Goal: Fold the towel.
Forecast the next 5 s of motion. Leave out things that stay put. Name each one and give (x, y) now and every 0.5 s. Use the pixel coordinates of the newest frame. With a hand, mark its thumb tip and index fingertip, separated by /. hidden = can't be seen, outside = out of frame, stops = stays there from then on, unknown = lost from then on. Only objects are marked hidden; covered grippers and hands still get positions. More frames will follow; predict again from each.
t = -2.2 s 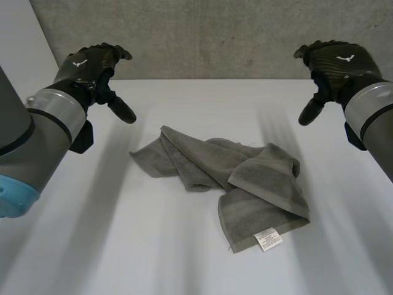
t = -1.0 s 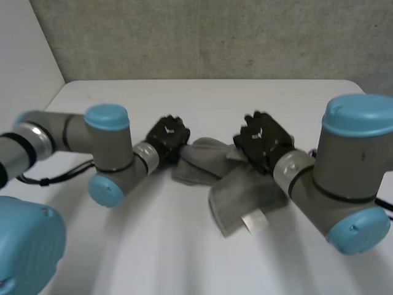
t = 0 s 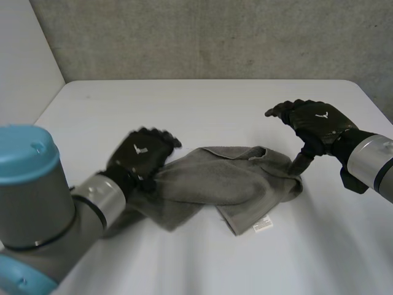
gray towel: (203, 188) (196, 190) (196, 190) (193, 141) (189, 81) (183, 89) (177, 144) (172, 187) (172, 187) (168, 178) (156, 177)
left hand: (151, 187)/(179, 145) (119, 193)/(130, 152) (125, 196)/(135, 148) (114, 143)/(122, 104) (98, 76)/(105, 51) (104, 77)/(113, 51) (124, 122)/(138, 86) (141, 159)/(159, 118) (148, 160)/(163, 132) (144, 130)/(154, 112) (110, 131)/(122, 113)
right hand: (293, 173)/(267, 114) (266, 166)/(253, 116) (264, 184)/(244, 135) (281, 122)/(264, 88) (303, 40)/(291, 25) (303, 41)/(290, 24) (288, 98)/(271, 64) (276, 141)/(256, 99) (277, 134)/(262, 111) (286, 111)/(273, 93) (293, 133)/(273, 105)

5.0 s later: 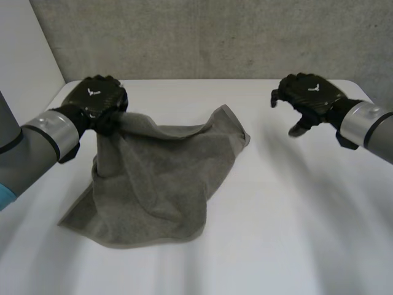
gray towel: (156, 177) (154, 191) (147, 186) (145, 186) (145, 188) (151, 177) (168, 174) (176, 197) stops
left hand: (110, 131)/(122, 113) (134, 176)/(154, 150) (95, 152)/(114, 122) (92, 159)/(111, 125) (96, 165)/(116, 130) (97, 151)/(116, 116) (115, 151)/(127, 124) (137, 190)/(150, 161) (143, 208)/(173, 170) (155, 228)/(188, 194) (149, 218)/(176, 189)
right hand: (293, 133)/(273, 105) (211, 148)/(192, 111) (208, 149)/(196, 125) (196, 158)/(177, 124) (190, 152)/(174, 125) (208, 121)/(193, 101) (251, 122)/(231, 101) (268, 198)/(246, 177) (272, 198)/(250, 178) (277, 197)/(255, 177) (280, 194)/(259, 172)

